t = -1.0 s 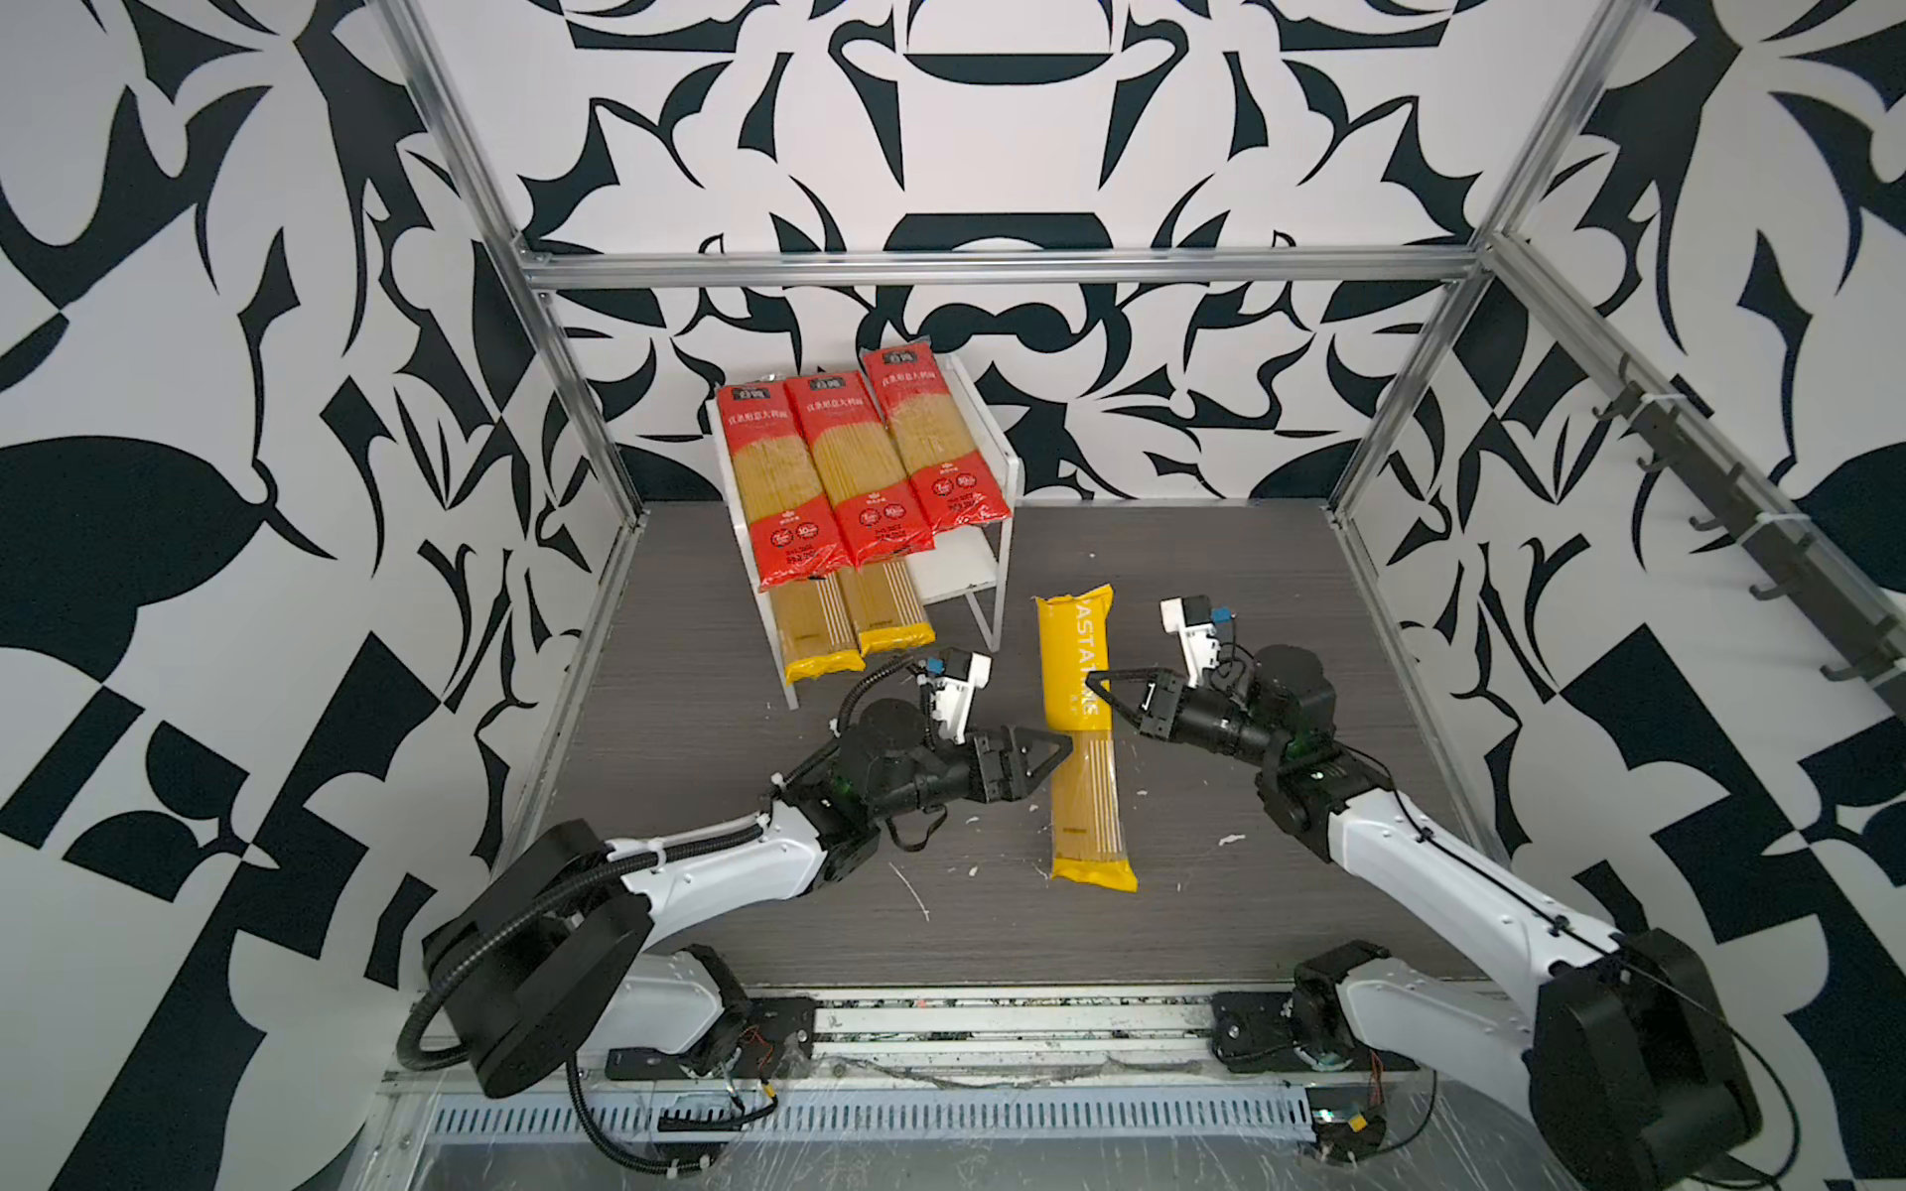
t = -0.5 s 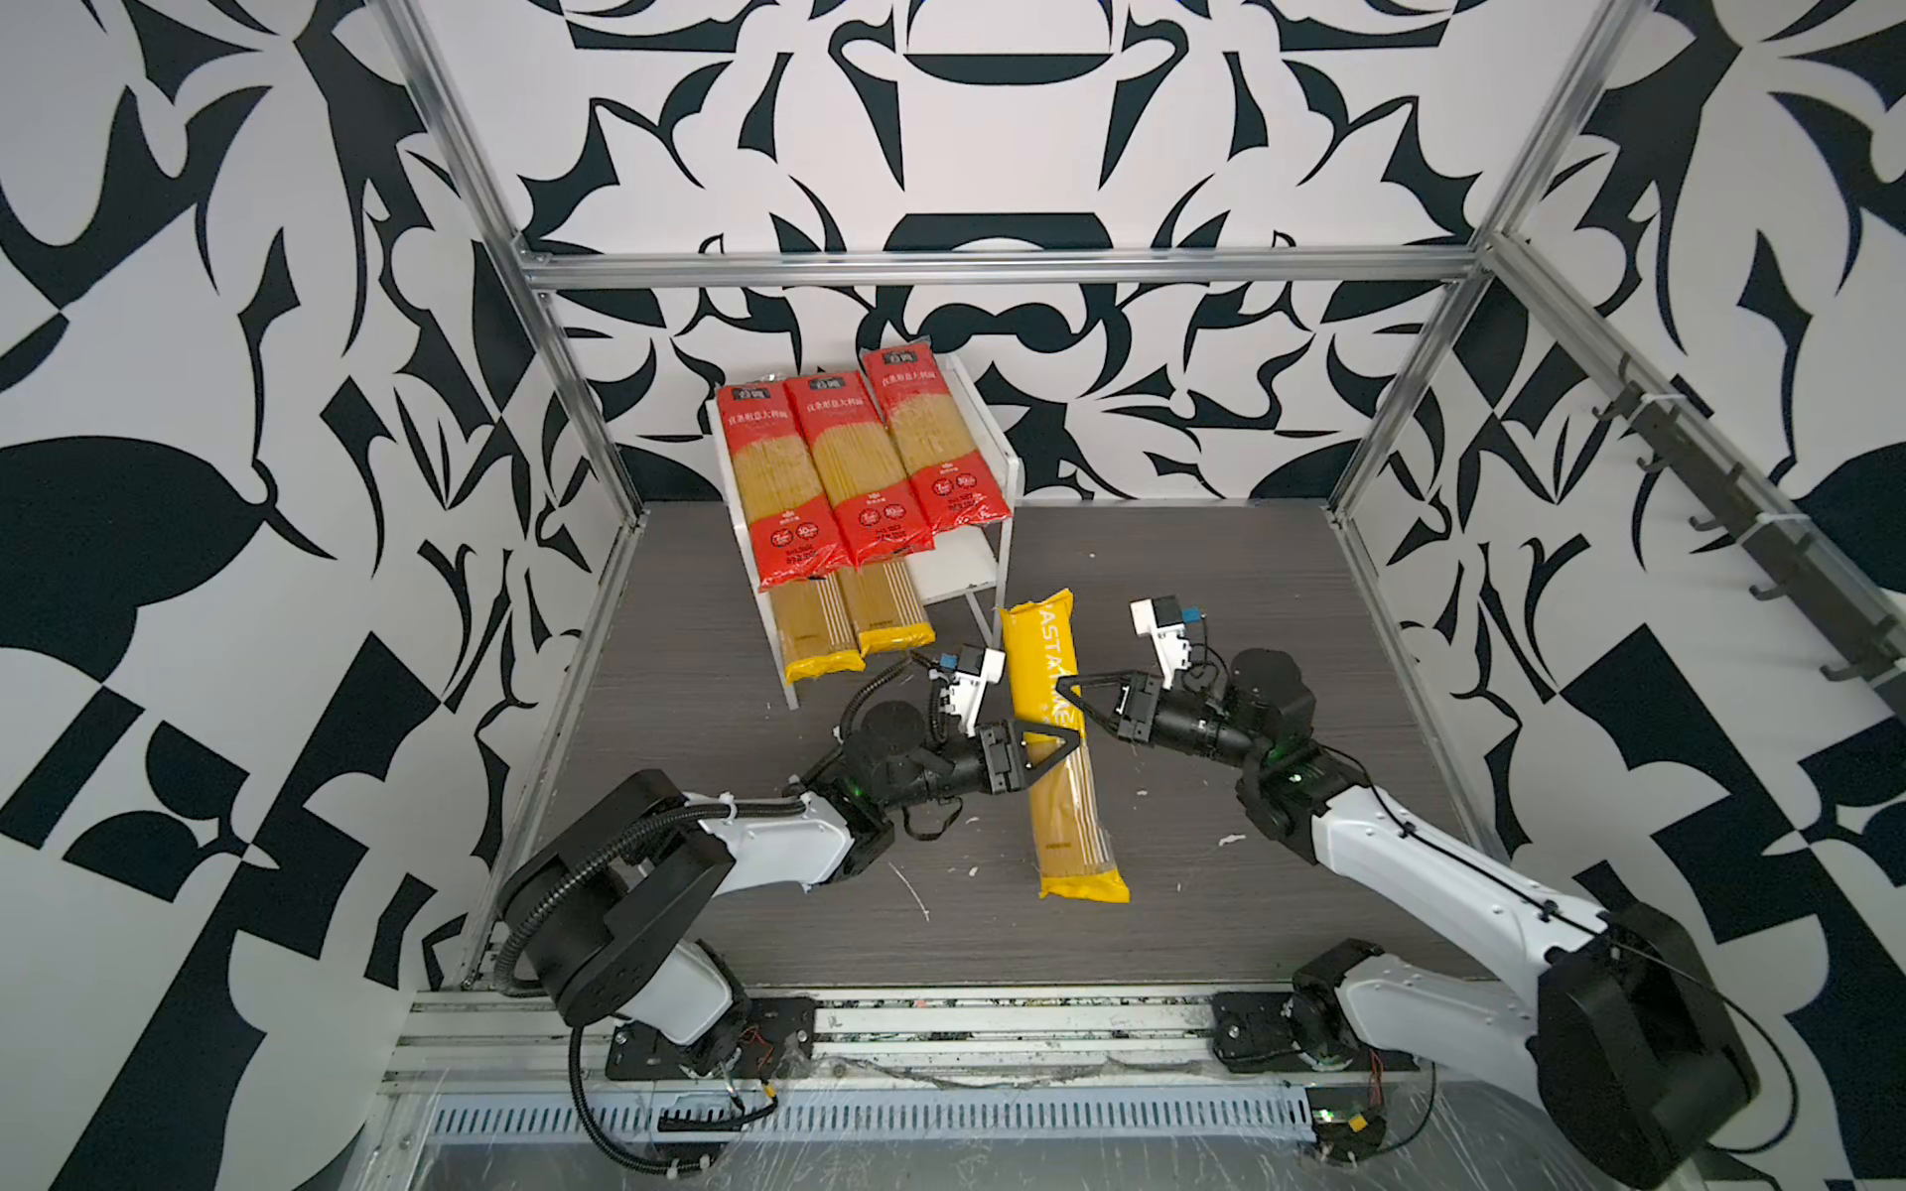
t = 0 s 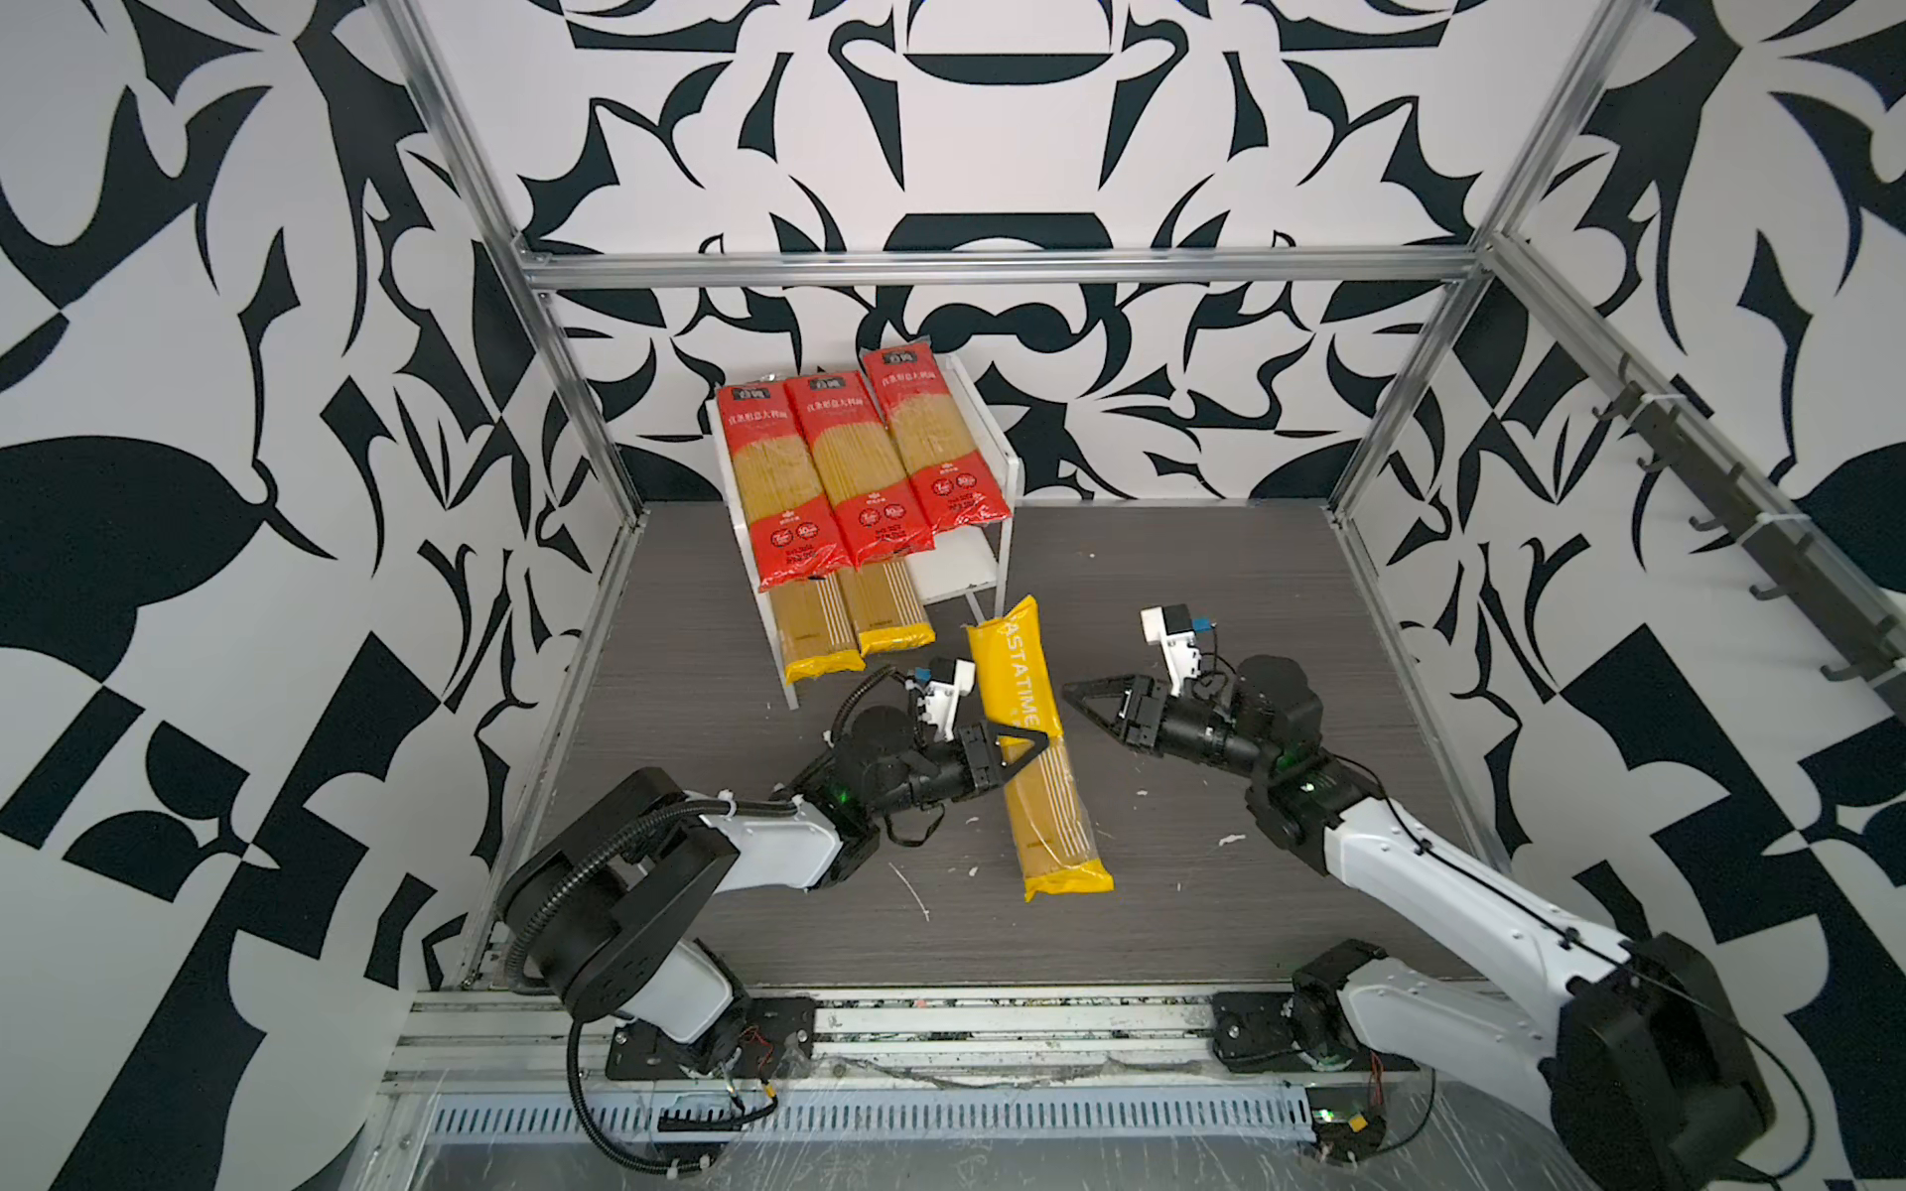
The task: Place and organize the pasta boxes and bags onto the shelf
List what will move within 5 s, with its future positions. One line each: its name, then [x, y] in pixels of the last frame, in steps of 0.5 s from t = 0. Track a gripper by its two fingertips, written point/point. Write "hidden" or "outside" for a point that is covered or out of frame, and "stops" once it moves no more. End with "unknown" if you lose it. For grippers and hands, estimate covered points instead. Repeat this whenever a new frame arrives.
yellow spaghetti bag: [1036, 747] [977, 700] [967, 676] [949, 625] [926, 545] [926, 534] stops
robot's left gripper: [1036, 742]/[1045, 737] [981, 694]/[991, 686] [976, 671]/[985, 661] [953, 642]/[973, 619] [939, 662]/[963, 636] [917, 718]/[946, 694] [869, 745]/[913, 732] [730, 713]/[804, 704] [639, 752]/[705, 720] [645, 721]/[711, 691] [662, 704]/[730, 680]
robot's right gripper: [1063, 692]/[1071, 698] [1050, 782]/[1073, 789] [1014, 752]/[1026, 756] [993, 701]/[996, 704] [971, 618]/[973, 623] [960, 581]/[966, 595] [1039, 638]/[1063, 659] [1224, 673]/[1281, 687] [1259, 693]/[1317, 707] [1242, 690]/[1300, 701] [1237, 683]/[1296, 694]

